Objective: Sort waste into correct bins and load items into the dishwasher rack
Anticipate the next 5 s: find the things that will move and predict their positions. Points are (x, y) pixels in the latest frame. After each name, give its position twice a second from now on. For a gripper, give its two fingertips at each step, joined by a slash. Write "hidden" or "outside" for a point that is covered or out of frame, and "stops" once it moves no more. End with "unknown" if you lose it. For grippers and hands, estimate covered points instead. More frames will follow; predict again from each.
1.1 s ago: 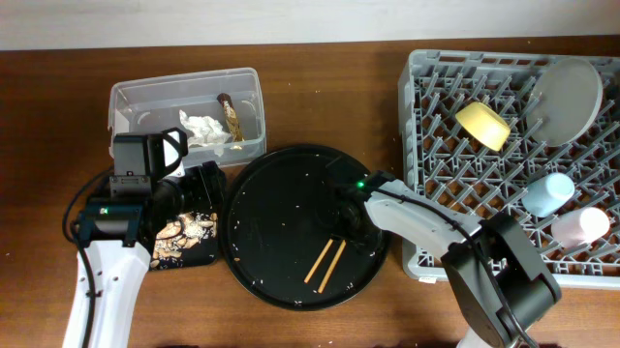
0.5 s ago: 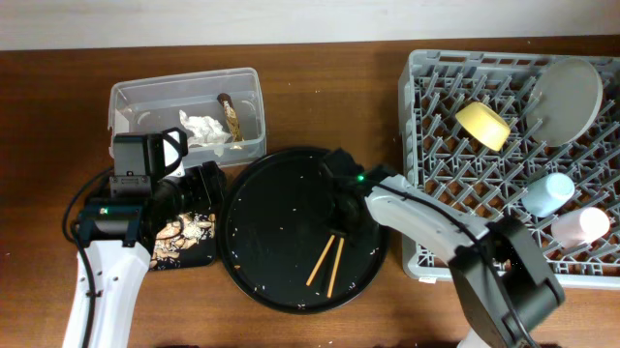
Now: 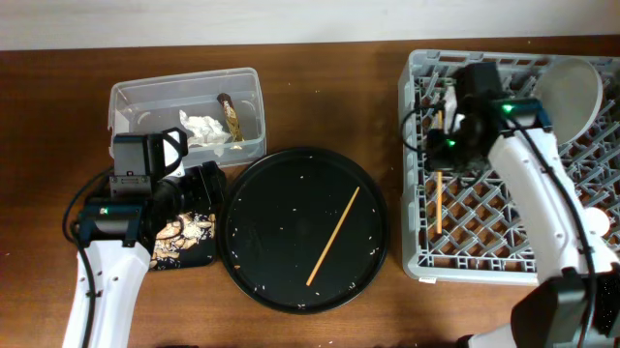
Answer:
wooden chopstick: (439, 172) (433, 186) (427, 200) stops
wooden chopstick: (333, 236) (333, 236) (333, 236) (342, 241) (359, 191) (399, 184) (427, 193) stops
robot's left gripper: (184, 190)/(224, 178) (184, 190)/(224, 178) (184, 190)/(224, 178) (184, 190)/(224, 178) (184, 190)/(224, 178) (184, 190)/(224, 178) (180, 191)/(227, 177) (173, 219)/(223, 210) (147, 243)/(205, 239) (146, 251)/(204, 247) (146, 251)/(204, 248)
robot's right gripper: (436, 161)/(436, 161) (423, 158)/(441, 158) (332, 203)/(354, 203) (341, 235)/(349, 236) (340, 199)/(340, 199) (439, 167)/(439, 167) (425, 170)/(439, 170) (431, 150)/(462, 152) (440, 196)/(492, 194) (439, 213)/(490, 212) (444, 208)/(499, 201)

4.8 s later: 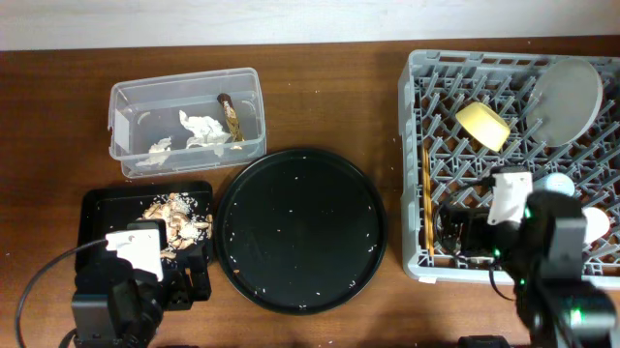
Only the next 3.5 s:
robot's left gripper: (146, 251)/(204, 248) (146, 251)/(204, 248) (146, 251)/(204, 248) (146, 251)/(204, 248) (161, 227)/(214, 226) (167, 218)/(219, 221) stops

